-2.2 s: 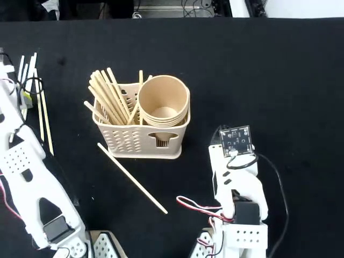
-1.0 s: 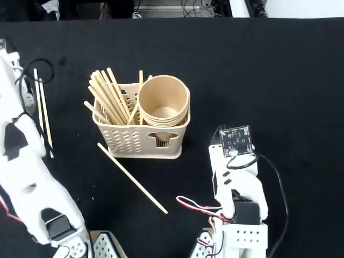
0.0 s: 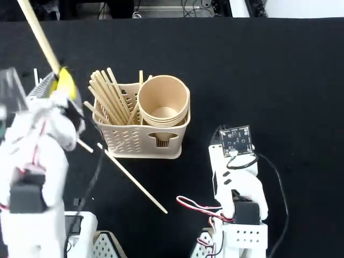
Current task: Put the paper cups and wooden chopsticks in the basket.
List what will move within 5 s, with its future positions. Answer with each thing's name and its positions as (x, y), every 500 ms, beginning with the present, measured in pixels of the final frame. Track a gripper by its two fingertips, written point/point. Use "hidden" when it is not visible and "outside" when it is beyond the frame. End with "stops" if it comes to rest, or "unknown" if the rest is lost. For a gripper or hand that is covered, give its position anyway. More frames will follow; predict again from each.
wooden chopstick: (50, 55) (88, 89) (109, 111) (107, 114) stops
wooden chopstick: (52, 59) (87, 93) (108, 116) (106, 118) (106, 118) (106, 118) (106, 118) (106, 118) (106, 118) hidden (106, 118)
wooden chopstick: hidden hidden (5, 99) (5, 99) (5, 99) (4, 99) hidden hidden (62, 55) (89, 62) (106, 101)
left gripper: (55, 71)/(63, 67) (78, 82)/(96, 77) (58, 92)/(80, 84) (5, 100)/(20, 90) (0, 103)/(8, 94) (1, 100)/(8, 94) (10, 94)/(15, 91) (32, 80)/(38, 77) (54, 66)/(62, 62) (92, 74)/(101, 72) (62, 84)/(85, 73)

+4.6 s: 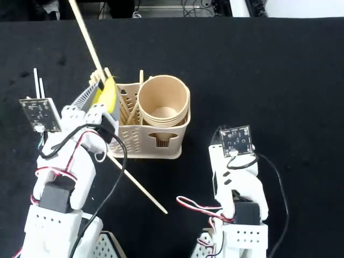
wooden chopstick: (97, 64) (109, 110) stops
wooden chopstick: (61, 123) (61, 123) (61, 123) (61, 123) (59, 125) (56, 128) hidden (34, 90) (63, 88) (74, 78) (87, 88)
left gripper: (101, 79)/(111, 77) (53, 85)/(79, 73) (11, 92)/(32, 84) (21, 97)/(37, 88) (29, 97)/(41, 89) (31, 91)/(38, 87) (21, 75)/(26, 72) (10, 62)/(16, 59) (37, 47)/(46, 42) (48, 55)/(59, 50) (60, 62)/(74, 59)

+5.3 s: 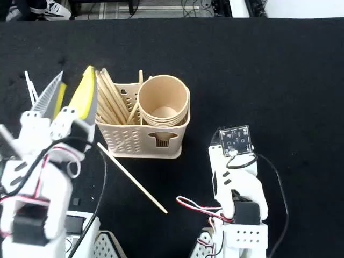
wooden chopstick: (35, 108) (35, 108) (35, 108) hidden hidden (40, 77) (85, 61) (114, 101) stops
left gripper: (63, 71)/(91, 66) (8, 82)/(29, 75) (24, 96)/(38, 90) (27, 94)/(35, 91) (27, 87)/(32, 85) (35, 69)/(43, 66) (84, 62)/(93, 60) (102, 77)/(118, 76) (23, 78)/(41, 68) (18, 86)/(31, 81) (29, 91)/(41, 87)

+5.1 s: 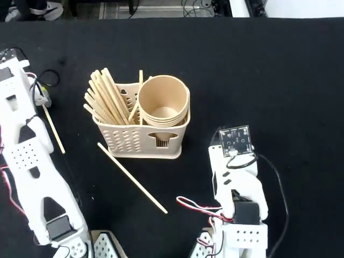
wooden chopstick: (107, 114) (107, 114) (107, 114) (107, 114) (107, 114) (107, 114) (107, 114) (107, 114) (108, 110) (108, 105) (113, 102)
wooden chopstick: (106, 118) (106, 118) (106, 118) (106, 118) (106, 118) (106, 118) (106, 118) (106, 118) (106, 114) (106, 109) (111, 105)
wooden chopstick: (109, 110) (109, 110) (109, 110) (109, 110) (109, 110) (109, 110) (109, 110) (109, 110) (109, 107) (110, 102) (115, 99)
wooden chopstick: (106, 116) (106, 116) (106, 116) (106, 116) (106, 116) (106, 116) (106, 116) (106, 116) (107, 111) (107, 106) (112, 103)
wooden chopstick: (112, 102) (112, 102) (112, 102) (112, 102) (112, 102) (112, 102) (112, 102) (112, 102) (114, 98) (116, 92) (121, 90)
wooden chopstick: (48, 114) hidden (30, 94) (45, 84) (63, 79) (84, 78) (102, 105) (107, 112) (108, 107) (110, 101) (116, 97)
beige plastic basket: (142, 120) (142, 120) (142, 120) (142, 120) (142, 120) (142, 120) (142, 120) (142, 120) (143, 118) (144, 116) (149, 114)
left gripper: (32, 92)/(44, 88) (30, 91)/(34, 89) (23, 75)/(28, 73) (37, 74)/(46, 71) (56, 73)/(66, 70) (78, 72)/(86, 69) (68, 90)/(92, 83) (34, 114)/(56, 108) (50, 133)/(69, 125) (80, 150)/(97, 140) (89, 149)/(95, 145)
right gripper: (219, 127)/(225, 126) (219, 127)/(225, 126) (219, 127)/(225, 126) (219, 127)/(225, 126) (219, 127)/(225, 126) (219, 127)/(225, 126) (219, 127)/(225, 126) (222, 131)/(228, 130) (228, 129)/(233, 128) (234, 126)/(240, 126) (236, 126)/(242, 126)

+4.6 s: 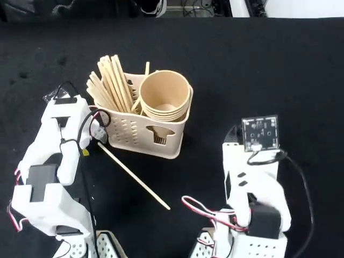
wooden chopstick: (134, 176) (127, 177) (107, 165) (60, 128) (39, 56) (68, 61) (97, 67) (111, 75) (116, 83) (121, 92) (121, 94)
left gripper: (86, 154)/(102, 142) (87, 149)/(92, 144) (68, 137)/(72, 133) (22, 96)/(26, 92) (0, 31)/(0, 25) (28, 19)/(31, 15) (56, 7)/(62, 4) (60, 24)/(68, 21) (49, 59)/(59, 56) (38, 95)/(49, 91) (42, 124)/(51, 120)
right gripper: (235, 126)/(241, 125) (236, 127)/(242, 126) (235, 128)/(241, 127) (235, 129)/(241, 128) (234, 130)/(240, 130) (234, 130)/(240, 130) (233, 131)/(239, 130) (232, 132)/(238, 132) (231, 136)/(237, 135) (230, 139)/(236, 138) (224, 149)/(230, 148)

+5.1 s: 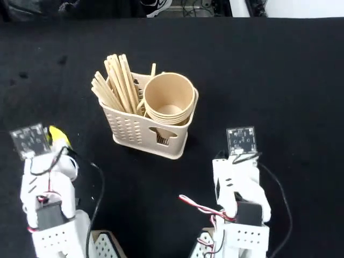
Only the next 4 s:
left gripper: (44, 129)/(52, 126) (58, 157)/(66, 154) (61, 160)/(69, 158) (64, 167)/(72, 164) stops
right gripper: (223, 151)/(228, 150) (225, 161)/(231, 160) stops

